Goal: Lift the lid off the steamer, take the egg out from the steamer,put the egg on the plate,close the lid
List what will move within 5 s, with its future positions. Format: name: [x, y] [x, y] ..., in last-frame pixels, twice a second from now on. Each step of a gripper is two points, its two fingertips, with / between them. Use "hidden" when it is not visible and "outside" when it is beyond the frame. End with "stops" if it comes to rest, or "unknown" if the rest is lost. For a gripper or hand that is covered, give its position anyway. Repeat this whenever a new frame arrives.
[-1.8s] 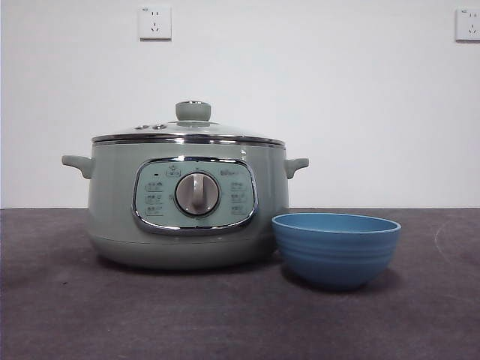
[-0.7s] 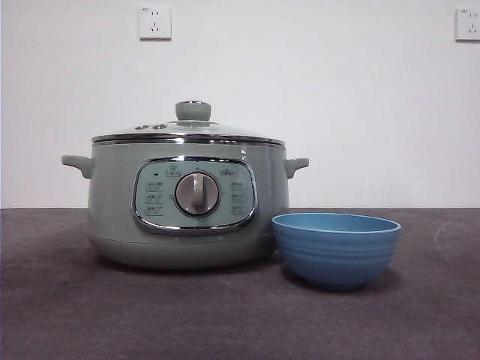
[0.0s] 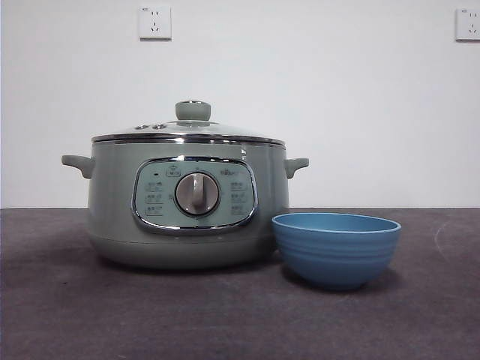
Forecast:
glass steamer lid with knob: [188, 128] [188, 128] [188, 128] [188, 128] [188, 128] [190, 103] hidden hidden hidden hidden hidden
left gripper: outside outside [167, 67]/[211, 47] [179, 116]/[221, 108] [181, 119]/[217, 118] [182, 90]/[215, 88] outside outside outside outside outside
right gripper: outside outside outside outside outside outside [319, 0]/[368, 29] [206, 41]/[266, 83] [179, 126]/[237, 147] [165, 188]/[214, 194] [168, 173]/[206, 176]

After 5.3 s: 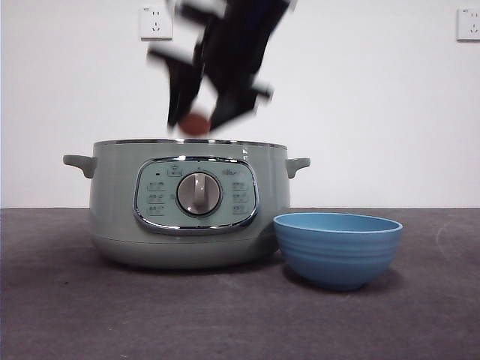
glass steamer lid with knob: hidden hidden hidden hidden hidden hidden hidden [157, 85] [179, 114] [188, 116] [189, 128]
brown egg: [194, 124] [331, 25] [363, 108] [340, 229] hidden hidden hidden hidden hidden hidden hidden
left gripper: outside outside outside outside outside outside outside [149, 63]/[188, 62] [171, 98]/[204, 96] [178, 100]/[210, 98] [182, 119]/[214, 118]
right gripper: [170, 128]/[209, 130] [300, 31]/[343, 39] [331, 118]/[376, 120] [311, 242]/[351, 241] [306, 263]/[342, 263] [289, 137]/[339, 150] outside outside outside outside outside

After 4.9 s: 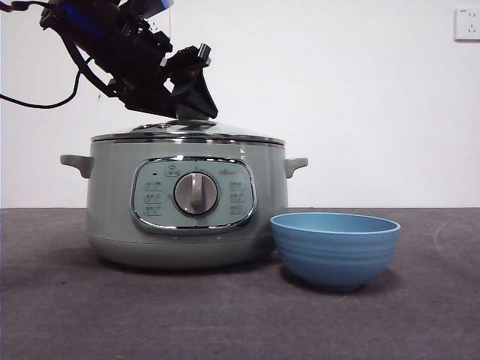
left gripper: [182, 119]/[215, 118] [181, 118]/[215, 116] [178, 116]/[221, 106] outside outside outside outside outside outside outside outside

